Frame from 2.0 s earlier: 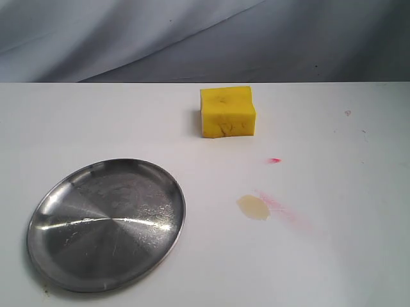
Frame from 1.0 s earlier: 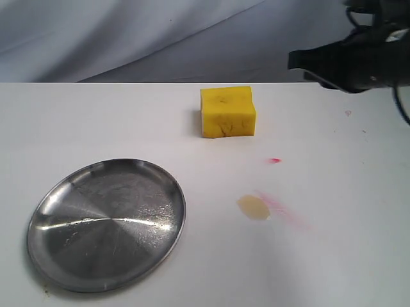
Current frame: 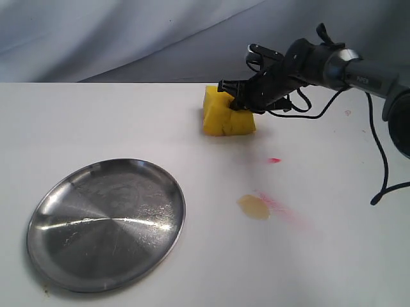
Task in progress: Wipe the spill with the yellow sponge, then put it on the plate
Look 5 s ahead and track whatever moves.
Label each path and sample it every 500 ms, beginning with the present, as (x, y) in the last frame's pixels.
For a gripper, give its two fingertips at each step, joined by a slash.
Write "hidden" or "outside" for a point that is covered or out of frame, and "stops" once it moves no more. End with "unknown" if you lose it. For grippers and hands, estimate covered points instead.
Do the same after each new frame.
yellow sponge: (229, 112) (270, 154) (300, 194) (286, 222) (249, 202) (243, 169) (272, 193) (248, 223) (232, 162) (266, 173) (248, 202)
robot's right gripper: (233, 109)/(240, 111) (255, 111)/(261, 111) (311, 201)/(318, 201) (293, 234)/(300, 234) (254, 200)/(259, 200) (237, 159)/(241, 160) (286, 178)/(291, 178) (254, 218)/(258, 217) (237, 154)/(241, 152) (272, 172)/(276, 170) (254, 237)/(259, 235)

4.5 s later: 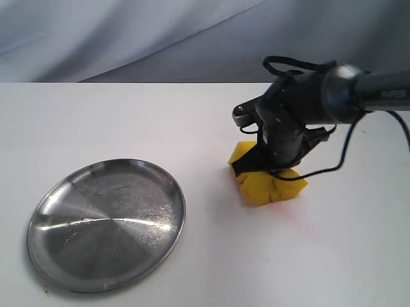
yellow sponge: (266, 173) (248, 202) (245, 199) (266, 184) (252, 231) (197, 187) (144, 194) (134, 206) (134, 210) stops
robot's right gripper: (272, 172)/(276, 170) (254, 237)/(259, 235) (249, 187)/(254, 186) (275, 179)/(280, 178) (258, 235)/(263, 233) (205, 174)/(210, 174) (138, 177)/(146, 176) (123, 187)/(157, 181) (226, 156)/(233, 154) (294, 200)/(300, 199) outside

